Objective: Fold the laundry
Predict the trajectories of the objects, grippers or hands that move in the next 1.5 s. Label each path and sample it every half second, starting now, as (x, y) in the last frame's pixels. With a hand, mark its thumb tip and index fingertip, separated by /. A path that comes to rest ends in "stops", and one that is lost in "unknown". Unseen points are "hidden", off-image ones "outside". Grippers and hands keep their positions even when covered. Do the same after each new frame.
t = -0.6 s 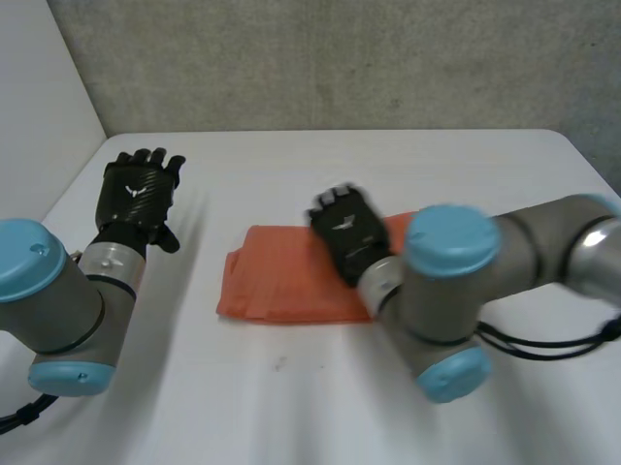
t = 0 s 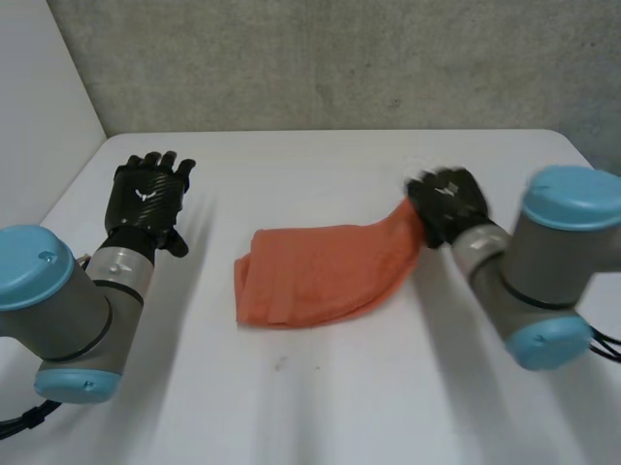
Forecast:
orange towel: (325, 269) (286, 278) stops
left robot hand: (183, 252)/(192, 163) (187, 237)/(199, 146) (253, 323)/(244, 245) (204, 214)/(203, 107)
right robot hand: (420, 221)/(408, 190) (290, 290)/(266, 222) (328, 319)/(315, 253) (423, 210)/(417, 114)

